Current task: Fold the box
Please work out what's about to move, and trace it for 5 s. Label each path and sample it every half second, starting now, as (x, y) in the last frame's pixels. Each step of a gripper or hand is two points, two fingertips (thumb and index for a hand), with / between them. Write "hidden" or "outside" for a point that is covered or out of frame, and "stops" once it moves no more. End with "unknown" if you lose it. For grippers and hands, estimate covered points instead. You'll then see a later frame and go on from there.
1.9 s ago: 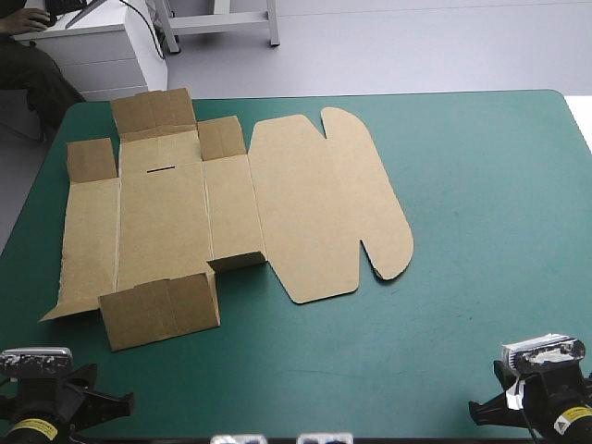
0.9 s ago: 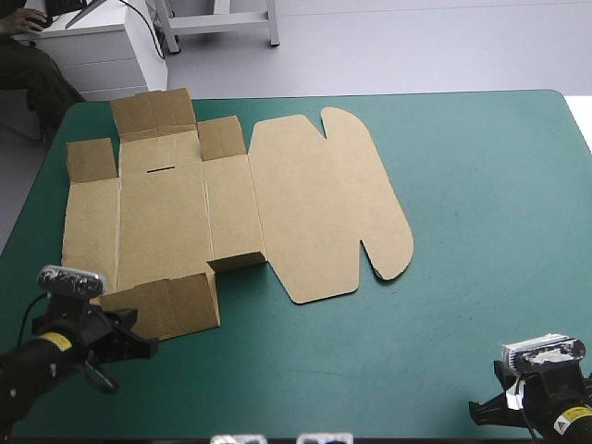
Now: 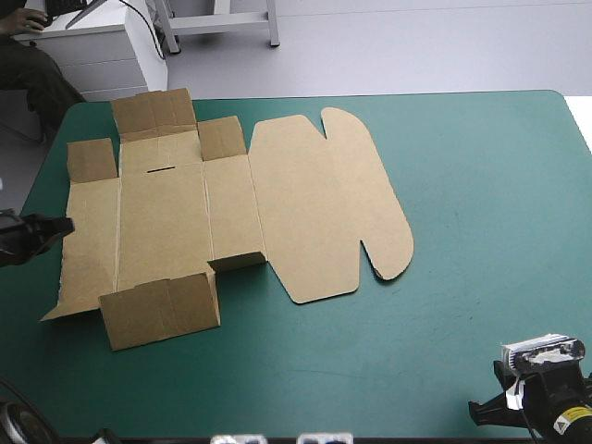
brown cardboard box: (229, 213) (229, 213) (229, 213) (229, 213) (232, 212) (241, 209) (249, 206) (276, 197) (293, 193) (297, 185) (309, 182)
left gripper: (73, 222)/(74, 228) (22, 227)/(16, 245) (45, 254)/(30, 271) (64, 271)/(45, 290) (76, 267)/(59, 287) (91, 256)/(76, 273) (106, 244)/(92, 260) (130, 241)/(121, 254) (137, 244)/(132, 252) (139, 211)/(135, 216) (152, 192)/(150, 197)

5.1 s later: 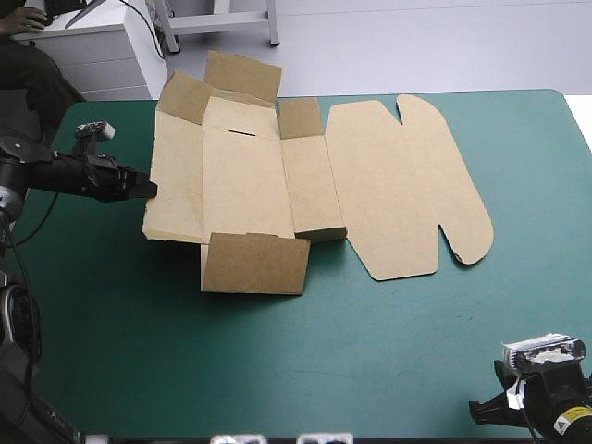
brown cardboard box: (313, 181) (326, 179) (351, 172) (363, 165) (372, 167) (376, 173) (379, 178) (381, 176) (382, 156) (386, 154) (389, 173)
left gripper: (157, 190)/(154, 194) (189, 188)/(185, 193) (215, 182)/(212, 187) (231, 167)/(228, 173) (238, 162)/(235, 167) (244, 171)/(241, 176) (250, 184)/(247, 189) (255, 181)/(250, 186) (256, 147)/(250, 151) (259, 131)/(253, 134) (270, 132)/(264, 130)
human hand: (40, 28)/(46, 18) (39, 29)/(45, 18) (40, 28)/(48, 18) (41, 28)/(49, 18) (41, 26)/(48, 16) (40, 26)/(47, 17) (40, 27)/(46, 18) (35, 24)/(43, 15) (23, 12)/(34, 4) outside outside

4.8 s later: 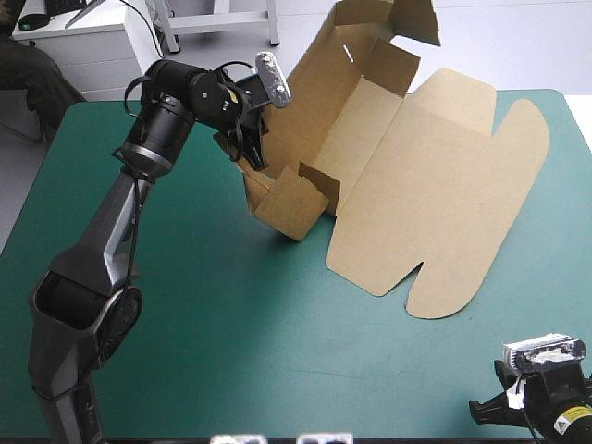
brown cardboard box: (389, 163) (388, 193) (325, 234) (340, 254) (336, 266) (333, 290) (330, 294) (325, 292) (319, 291) (309, 279) (309, 279)
left gripper: (265, 129)/(259, 129) (279, 138)/(274, 132) (265, 129)/(262, 123) (280, 159)/(278, 153) (265, 159)/(263, 153) (259, 191)/(257, 185) (252, 195)/(250, 188) (247, 197)/(243, 190) (242, 201)/(237, 194) (249, 194)/(245, 184) (252, 195)/(248, 185)
right gripper: (495, 364)/(502, 362) (495, 364)/(502, 362) (495, 364)/(502, 362) (495, 364)/(502, 362) (495, 364)/(502, 362) (495, 364)/(502, 362) (495, 364)/(502, 362) (495, 364)/(502, 362) (495, 364)/(502, 362) (490, 352)/(500, 350) (477, 307)/(484, 303)

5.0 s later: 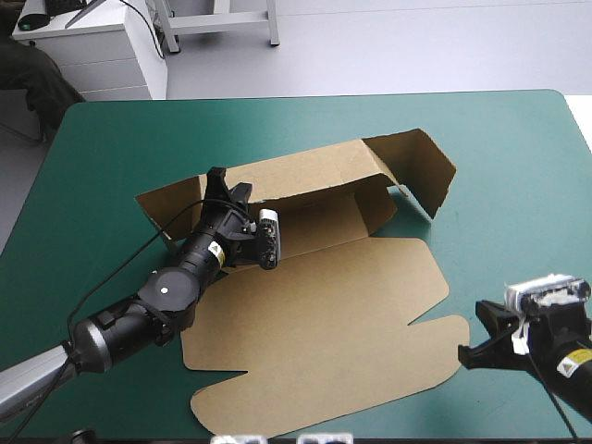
brown cardboard box: (309, 279) (308, 280) (302, 280) (302, 280) (302, 280) (300, 286) (295, 291) stops
right gripper: (476, 306)/(484, 302) (454, 198)/(459, 191) (417, 130)/(423, 123) (394, 130)/(400, 125) (378, 130)/(386, 127) (388, 144)/(395, 140) (406, 161)/(412, 156) (389, 185)/(394, 180) (385, 204)/(389, 198) (376, 228)/(379, 223) (357, 232)/(359, 226)

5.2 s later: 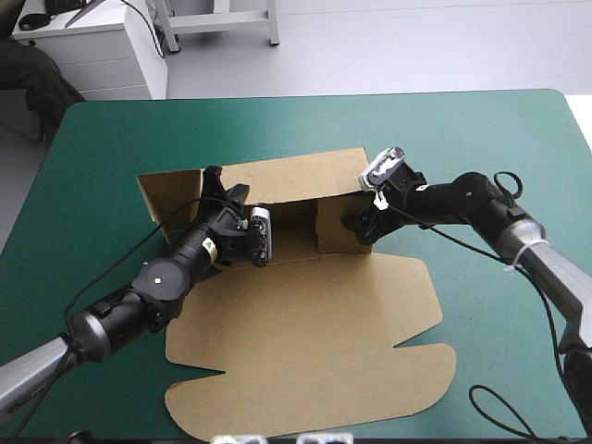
brown cardboard box: (292, 292) (293, 291) (303, 296) (313, 301) (317, 305) (318, 305) (318, 304) (321, 305) (336, 309) (359, 309) (361, 293)
left gripper: (250, 195)/(246, 186) (252, 197)/(248, 187) (267, 212)/(262, 185) (282, 227)/(276, 182) (324, 262)/(323, 230) (320, 246)/(318, 238) (254, 213)/(254, 207) (135, 149)/(139, 154) (67, 154)/(72, 159) (54, 155)/(58, 160) (56, 158)/(60, 162)
right gripper: (342, 223)/(345, 217) (359, 204)/(365, 196) (357, 204)/(363, 196) (354, 204)/(361, 196) (353, 205)/(360, 197) (354, 205)/(360, 197) (354, 204)/(361, 196) (356, 205)/(363, 197) (365, 207)/(372, 198) (404, 205)/(413, 198) (400, 179)/(409, 176)

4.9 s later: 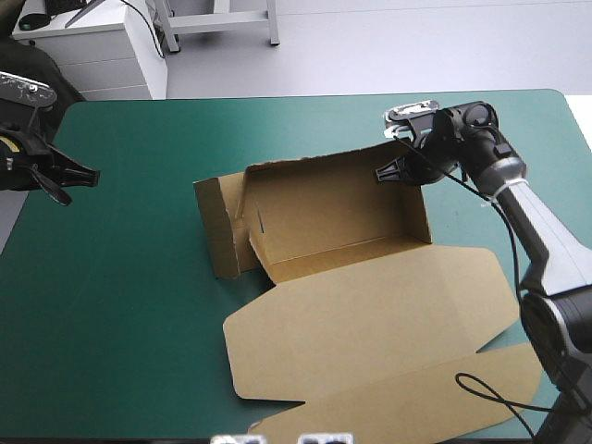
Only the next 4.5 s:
brown cardboard box: (363, 294) (350, 289) (348, 287) (348, 287) (340, 284) (350, 275) (390, 220) (392, 209) (390, 218) (389, 230)
left gripper: (54, 155)/(58, 160) (69, 173)/(73, 178) (70, 174)/(75, 179) (70, 175)/(75, 179) (71, 175)/(76, 180) (71, 176)/(76, 180) (87, 192)/(92, 197) (135, 189)/(139, 194) (181, 182)/(184, 188) (226, 175)/(227, 182)
right gripper: (401, 179)/(410, 176) (395, 178)/(405, 175) (387, 166)/(400, 165) (387, 203)/(413, 197) (389, 209)/(404, 206) (396, 188)/(406, 185) (462, 133)/(473, 129) (472, 123)/(484, 118) (469, 129)/(481, 124) (465, 138)/(477, 132)

